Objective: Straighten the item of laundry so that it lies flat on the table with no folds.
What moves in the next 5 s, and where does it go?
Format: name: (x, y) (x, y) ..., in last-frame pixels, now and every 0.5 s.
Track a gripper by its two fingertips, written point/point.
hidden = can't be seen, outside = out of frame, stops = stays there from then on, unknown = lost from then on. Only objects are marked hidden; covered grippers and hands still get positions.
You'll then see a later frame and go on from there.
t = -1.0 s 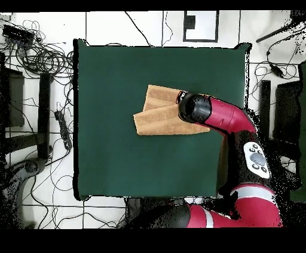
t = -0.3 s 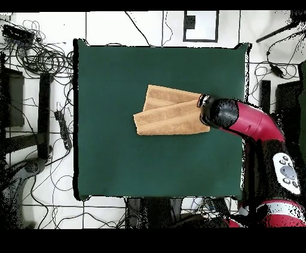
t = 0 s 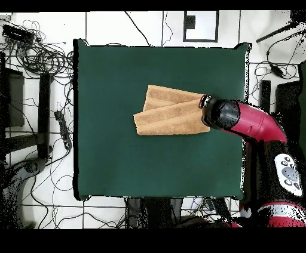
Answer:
gripper: (214, 102)/(214, 102) (210, 101)/(210, 101) (186, 91)/(186, 91) (171, 90)/(171, 90) (186, 99)/(186, 99) (193, 101)/(193, 101) (190, 98)/(190, 98) (187, 95)/(187, 95) (187, 95)/(187, 95) (190, 96)/(190, 96) (197, 100)/(197, 100)

